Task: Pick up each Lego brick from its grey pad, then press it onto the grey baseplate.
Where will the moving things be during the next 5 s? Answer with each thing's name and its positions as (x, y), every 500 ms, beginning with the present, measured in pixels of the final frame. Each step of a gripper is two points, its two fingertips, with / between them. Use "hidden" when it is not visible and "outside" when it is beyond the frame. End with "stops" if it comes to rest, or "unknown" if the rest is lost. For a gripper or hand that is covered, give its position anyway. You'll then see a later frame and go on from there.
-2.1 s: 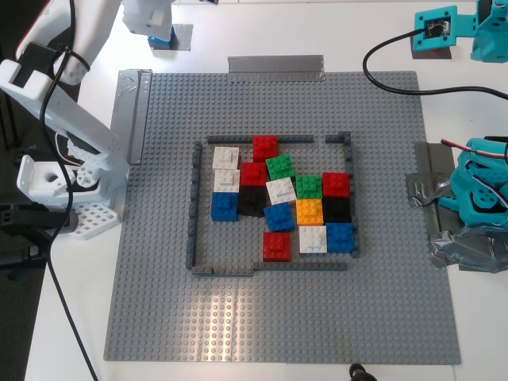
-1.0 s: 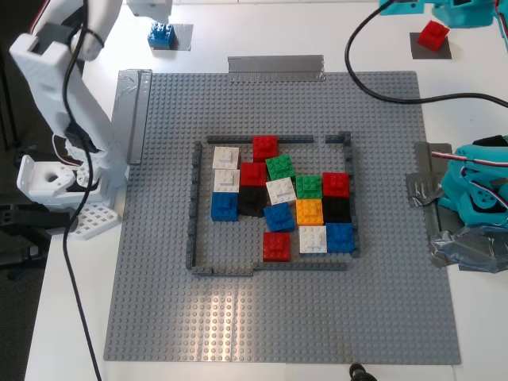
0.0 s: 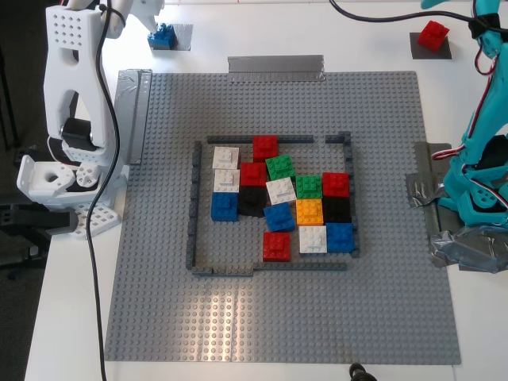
blue lego brick: (161, 37) (161, 37) (161, 37) (161, 37) (160, 37) (161, 26) (165, 22) (181, 56) (197, 90) hidden hidden
robot's left gripper: (422, 5)/(422, 5) (441, 15)/(441, 15) (445, 21)/(451, 10) (440, 23)/(445, 12) (440, 24)/(445, 13) (438, 31)/(445, 14) (435, 37)/(441, 20) (433, 43)/(439, 26) (433, 38)/(438, 25) (430, 38)/(434, 28) (430, 38)/(434, 29)
robot's right gripper: (156, 35)/(162, 18) (158, 36)/(165, 21) (158, 38)/(163, 22) (158, 40)/(163, 26) (158, 40)/(160, 34) (161, 34)/(163, 28) (160, 14)/(164, 7) (173, 53)/(178, 46) (202, 92)/(210, 88) (225, 113)/(233, 110) (231, 131)/(239, 130)

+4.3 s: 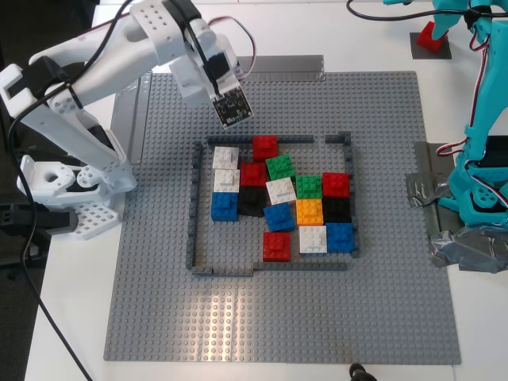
blue lego brick: hidden hidden (239, 143) (234, 140) hidden (240, 148) (249, 148) stops
red lego brick: (432, 37) (431, 38) (430, 39) (430, 40) (429, 46) (396, 28) hidden hidden hidden hidden (366, 127)
white lego brick: (226, 158) (225, 161) (223, 164) (220, 167) stops
white lego brick: (227, 181) (226, 184) (224, 187) (223, 190) stops
blue lego brick: (225, 206) (224, 210) (223, 213) (221, 216) stops
red lego brick: (265, 148) (265, 148) (265, 148) (265, 148) (265, 148) (266, 148) (275, 147) (279, 147) stops
robot's left gripper: (431, 38)/(435, 28) (430, 38)/(434, 29) (430, 38)/(434, 29) (429, 40)/(432, 32) (429, 43)/(430, 38) (401, 27)/(400, 21) (388, 71)/(383, 66) (378, 108)/(371, 105) (372, 123)/(365, 121) stops
robot's right gripper: (221, 105)/(229, 102) (232, 121)/(240, 119) (231, 136)/(239, 135) (226, 136)/(234, 135) (223, 133)/(231, 131) (232, 142)/(240, 142) (240, 145)/(248, 144) (246, 144)/(254, 142) (241, 146)/(256, 143) (236, 144)/(244, 143) (244, 148)/(251, 146)

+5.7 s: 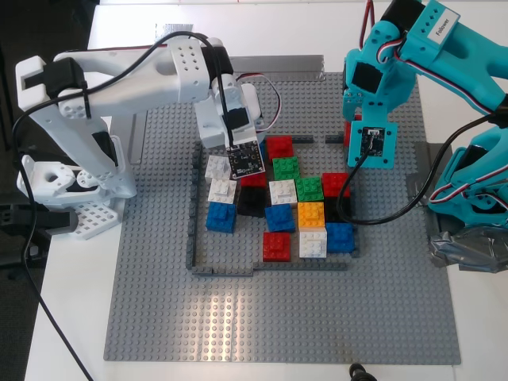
red lego brick: (358, 132) (352, 132) (346, 134) (340, 138) (334, 141) (332, 143) (330, 144) (329, 146) (332, 152) (327, 156) (322, 160)
robot's left gripper: (365, 126)/(357, 125) (359, 128)/(351, 128) (352, 127)/(345, 127) (346, 132)/(338, 132) (342, 138)/(335, 139) (338, 138)/(331, 137) (337, 139)/(330, 139) (332, 140)/(325, 139) (335, 148)/(328, 147) (327, 150)/(320, 149) (323, 157)/(316, 156)
robot's right gripper: (239, 149)/(252, 146) (228, 130)/(237, 127) (205, 121)/(207, 120) (175, 116)/(176, 115) (162, 111)/(164, 110) (158, 70)/(159, 70) (163, 38)/(163, 38) (146, 25)/(146, 24) (147, 13)/(147, 12) (155, 23)/(155, 23) (157, 29)/(157, 29)

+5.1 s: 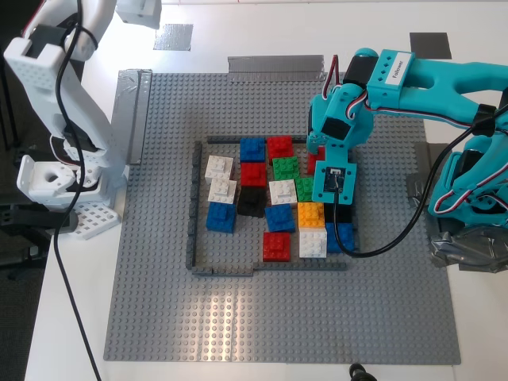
red lego brick: (321, 160) (316, 162) (313, 164) stops
robot's left gripper: (323, 157)/(316, 156) (319, 156)/(312, 154) (317, 161)/(310, 160) (311, 159)/(304, 158) (313, 162)/(306, 161) (314, 164)/(307, 163) (309, 165)/(302, 163) (311, 166)/(302, 164) (307, 159)/(298, 157) (333, 75)/(333, 75) (434, 19)/(434, 19)

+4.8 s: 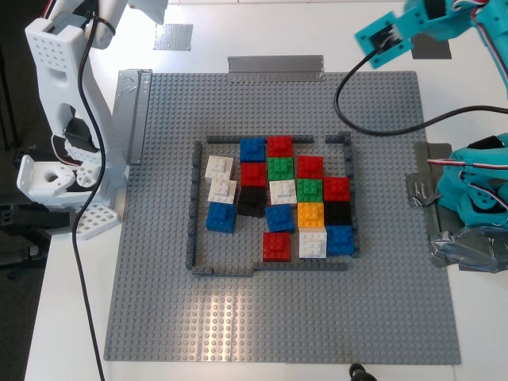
robot's left gripper: (396, 25)/(396, 25) (457, 30)/(457, 30) (456, 40)/(456, 40) (457, 45)/(457, 45) (457, 45)/(457, 45) (456, 44)/(456, 44) (456, 36)/(456, 36) (454, 42)/(454, 42) stops

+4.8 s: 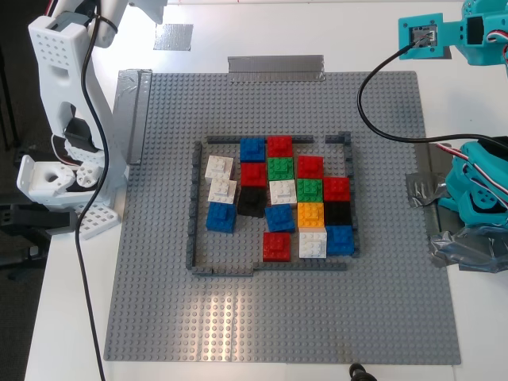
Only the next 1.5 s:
robot's left gripper: (454, 42)/(454, 42) (453, 42)/(453, 42) (461, 50)/(461, 50) (464, 50)/(464, 50)

